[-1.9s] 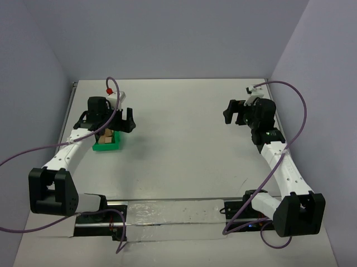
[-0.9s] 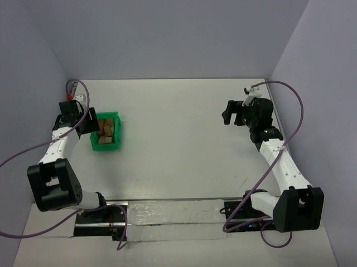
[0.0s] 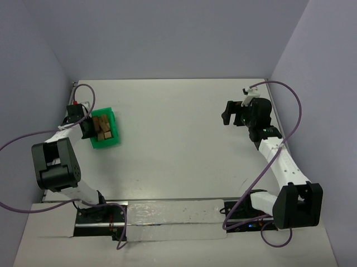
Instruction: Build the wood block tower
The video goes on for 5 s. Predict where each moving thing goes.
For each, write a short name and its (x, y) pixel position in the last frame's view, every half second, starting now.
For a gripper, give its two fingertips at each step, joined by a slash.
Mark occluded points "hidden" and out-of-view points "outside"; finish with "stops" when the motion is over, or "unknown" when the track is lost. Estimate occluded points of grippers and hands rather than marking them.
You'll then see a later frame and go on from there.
green plastic bin: (104, 128) (110, 125) (138, 127) (147, 125) (155, 128) (163, 130) (170, 131) (166, 133) (157, 132) (149, 129) (137, 118)
long reddish-brown block: (96, 124) (106, 121) hidden hidden hidden (182, 141) (187, 145) (190, 148) stops
long light wood block: (106, 122) (113, 120) hidden hidden hidden hidden hidden hidden hidden (180, 166) (180, 166)
thick tan wood block: (104, 127) (110, 124) hidden hidden hidden hidden hidden (185, 139) stops
short tan wood block: (102, 121) (109, 117) hidden hidden hidden hidden hidden (173, 132) stops
short tan wood block: (100, 136) (107, 133) hidden hidden hidden hidden hidden hidden hidden hidden (166, 147)
light wood cube: (108, 135) (114, 133) (137, 140) hidden hidden hidden (166, 150) (166, 152) hidden hidden (166, 153)
left gripper: (94, 132)/(90, 135) (104, 130)/(100, 132) (133, 130)/(130, 132) (139, 125)/(137, 127) (148, 126)/(147, 128) (159, 128)/(157, 130) (169, 130)/(168, 132) (173, 134)/(172, 136) (169, 133)/(167, 135) (159, 126)/(157, 128) (140, 112)/(139, 114)

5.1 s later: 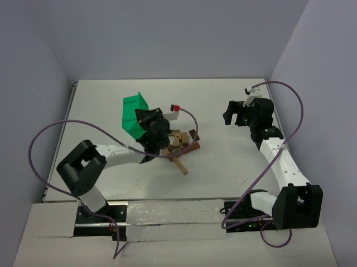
green plastic bin: (136, 116) (109, 122) (91, 122) (82, 116) stops
left gripper: (137, 110)/(136, 112) (105, 118)/(103, 120) (84, 119)/(81, 122) (72, 115)/(69, 118) (72, 116)/(68, 119) (71, 88)/(76, 108) (137, 97)/(137, 112) (189, 141)/(180, 150) (202, 139)/(192, 152) (200, 140)/(192, 150) (192, 142)/(187, 150)

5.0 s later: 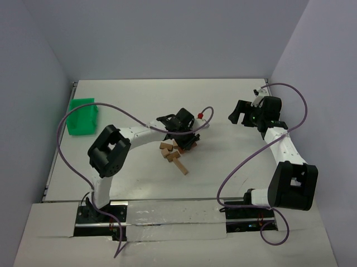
long reddish-brown block: (187, 147) (165, 115) (168, 130) (186, 146) (177, 143) (174, 139) (175, 136) (177, 134) stops
thick tan wood block: hidden (184, 136) (188, 138) (201, 147) (203, 149) stops
short tan wood block: hidden (173, 132) (177, 136) (190, 152) (190, 155) (191, 156) (191, 156) (191, 156) (191, 156) (191, 156) hidden
wood cube marked X: hidden (177, 137) (181, 141) (194, 156) (195, 159) (196, 161) (196, 161) (196, 161) (196, 161) (196, 161) hidden
light wood cube: (176, 144) (177, 144) (179, 147) (185, 160) (186, 163) (186, 164) (186, 164) (186, 164) (186, 164) (186, 164) hidden
left gripper: (192, 142)/(187, 150) (167, 112)/(163, 117) (172, 126)/(167, 131) (189, 143)/(185, 149) (180, 141)/(174, 141) (178, 138)/(170, 138) (181, 136)/(169, 136) (186, 134)/(165, 134) (184, 136)/(175, 147) (182, 153)/(169, 160) (183, 163)/(174, 167)

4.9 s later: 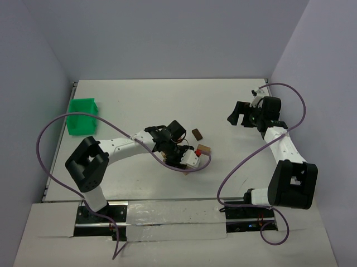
long light wood block: (180, 166) hidden hidden (169, 131) (169, 131) (164, 130) (166, 140) (175, 154) (167, 145) (165, 138) (168, 137)
light wood cube: hidden hidden hidden (186, 164) (186, 164) (186, 164) (186, 164) (189, 168) (190, 169) stops
short tan wood block: hidden hidden hidden (165, 145) (165, 145) (165, 145) (171, 148) (182, 159) (184, 162) stops
light wood cube: (165, 152) hidden hidden (165, 152) (165, 152) (165, 152) (165, 152) (174, 163) (175, 166) stops
short tan wood block: (170, 159) hidden hidden (170, 159) (170, 159) (170, 159) (170, 159) (178, 169) (180, 171) stops
left gripper: (184, 164)/(173, 167) (181, 163)/(174, 167) (173, 148)/(171, 152) (167, 129)/(168, 134) (169, 130)/(168, 134) (164, 129)/(163, 132) (166, 139)/(164, 142) (176, 152)/(174, 156) (167, 143)/(166, 146) (165, 137)/(164, 140) (170, 134)/(166, 139)
right gripper: (231, 125)/(244, 126) (231, 125)/(244, 127) (231, 125)/(244, 127) (231, 125)/(244, 127) (231, 125)/(244, 127) (231, 125)/(244, 127) (231, 125)/(244, 126) (231, 125)/(244, 126) (230, 125)/(243, 127) (229, 125)/(241, 127) (221, 127)/(233, 127)

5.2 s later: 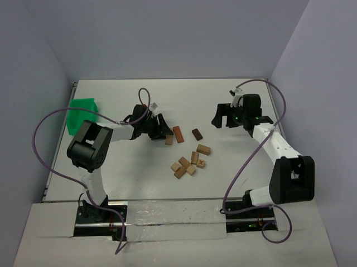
left gripper: (172, 132)/(166, 138) (160, 136)/(158, 137) (163, 139)/(162, 140) (167, 141)/(166, 143) (170, 139)/(168, 141) stops
right gripper: (216, 127)/(229, 127) (189, 131)/(199, 131) (182, 135)/(189, 135) (177, 139)/(181, 139) stops

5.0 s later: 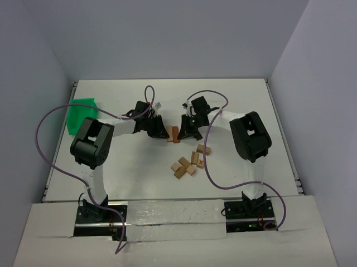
left gripper: (169, 136)/(168, 138) (169, 136)/(168, 138) (169, 136)/(168, 138) (169, 136)/(168, 138) (169, 137)/(168, 138) (170, 139)/(165, 140) (160, 134)/(154, 135) (162, 119)/(159, 120) (164, 119)/(162, 120) (168, 124)/(167, 125) (170, 126)/(168, 127)
right gripper: (177, 139)/(179, 140) (178, 139)/(180, 140) (178, 139)/(180, 140) (178, 139)/(180, 140) (178, 138)/(180, 140) (175, 138)/(182, 139) (176, 140)/(188, 139) (182, 137)/(194, 137) (185, 134)/(196, 135) stops

